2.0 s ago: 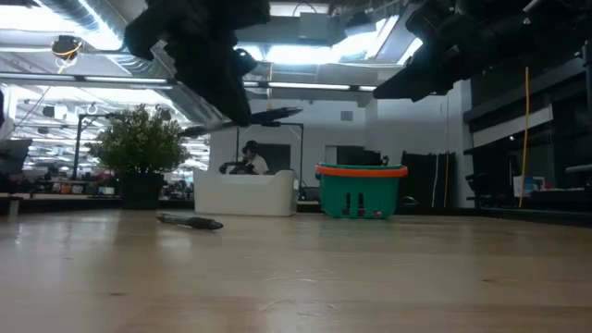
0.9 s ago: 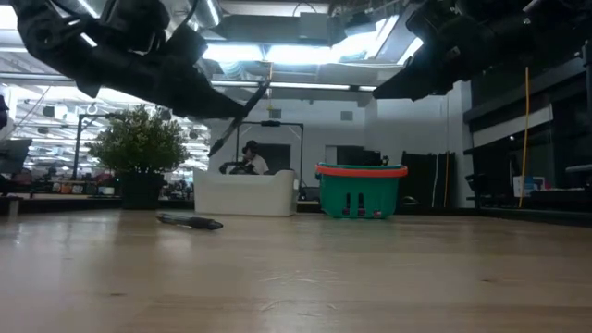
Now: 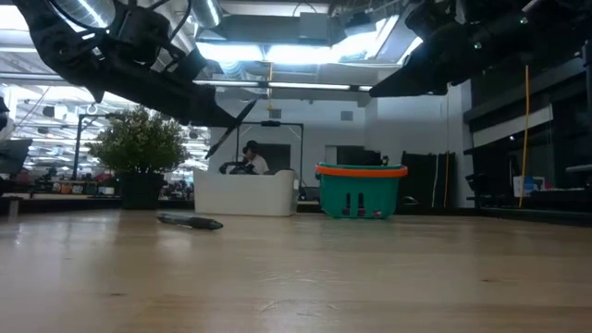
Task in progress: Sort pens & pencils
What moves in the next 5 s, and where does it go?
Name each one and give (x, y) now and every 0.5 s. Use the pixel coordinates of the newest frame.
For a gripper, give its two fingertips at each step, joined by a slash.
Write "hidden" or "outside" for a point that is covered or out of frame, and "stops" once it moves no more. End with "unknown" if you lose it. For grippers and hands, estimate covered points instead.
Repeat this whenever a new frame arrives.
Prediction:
black pen: (231, 129) (235, 145) (237, 154) (238, 164) (239, 170) hidden hidden hidden hidden hidden hidden
robot's left gripper: (238, 125)/(239, 125) (237, 142)/(238, 142) (253, 154)/(254, 155) (246, 161)/(246, 161) (244, 184)/(244, 184) (245, 189)/(245, 190) (243, 190)/(243, 190) (249, 178)/(249, 179) (236, 162)/(235, 161) (227, 156)/(222, 155) (216, 148)/(207, 147)

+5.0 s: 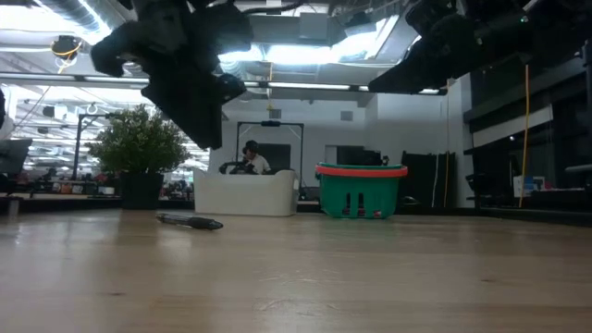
black pen: (190, 222) (190, 222) (193, 222) (199, 221) (192, 221) (184, 221) (182, 221) (186, 221) (191, 219) (196, 216) (202, 206)
robot's left gripper: (216, 148)/(207, 147) (194, 188)/(182, 189) (189, 217)/(177, 219) (201, 215)/(189, 219) (190, 215)/(178, 218) (193, 202)/(181, 205) (191, 203)/(177, 205) (185, 221)/(171, 223) (185, 228)/(173, 229) (178, 234)/(176, 234) (191, 216)/(189, 216)

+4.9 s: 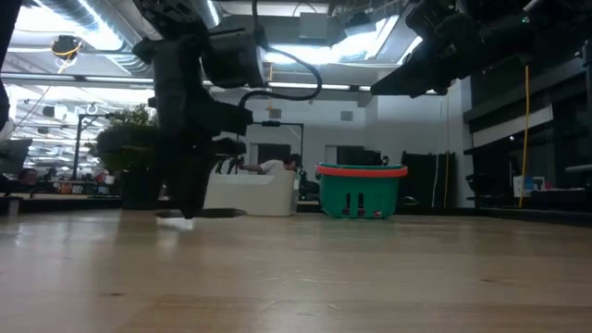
black pen: (201, 214) (205, 175) (208, 136) (214, 116) (221, 110) (220, 110) (216, 117) (228, 132) (246, 154) (248, 166) (239, 166)
robot's left gripper: (195, 217)/(193, 217) (178, 198)/(176, 199) (201, 123)/(200, 123) (209, 133)/(207, 133) (225, 119)/(224, 119) (224, 112)/(224, 112) (216, 120)/(216, 120) (230, 129)/(231, 129) (251, 151)/(252, 151) (249, 173)/(250, 173) (235, 170)/(235, 170)

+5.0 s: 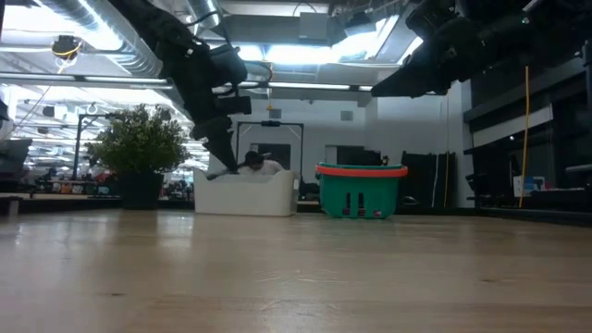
robot's left gripper: (235, 170)/(235, 170) (227, 195)/(227, 195) (242, 181)/(242, 182) (248, 156)/(250, 155) (263, 88)/(261, 84) (192, 16)/(188, 10) (151, 25)/(144, 18) (141, 44)/(135, 38) (139, 56)/(132, 50) (152, 82)/(148, 79) (163, 95)/(162, 94)
robot's right gripper: (371, 93)/(371, 93) (371, 92)/(370, 93) (371, 93)/(371, 93) (371, 92)/(370, 93) (375, 90)/(374, 91) (434, 20)/(432, 22) outside (544, 2)/(540, 4) (518, 47)/(515, 49) (489, 67)/(487, 69) (461, 99)/(460, 99)

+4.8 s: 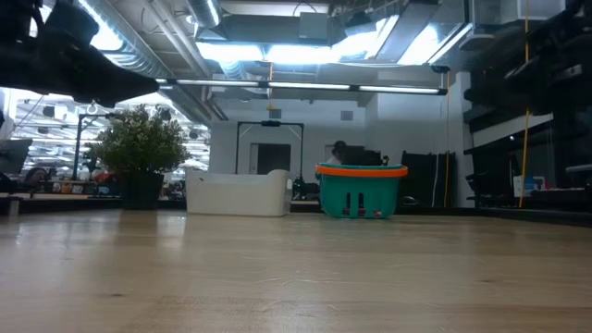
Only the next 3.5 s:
robot's left gripper: (158, 89)/(156, 86) (166, 100)/(166, 99) stops
robot's right gripper: (468, 94)/(467, 94) (455, 104)/(455, 105) stops

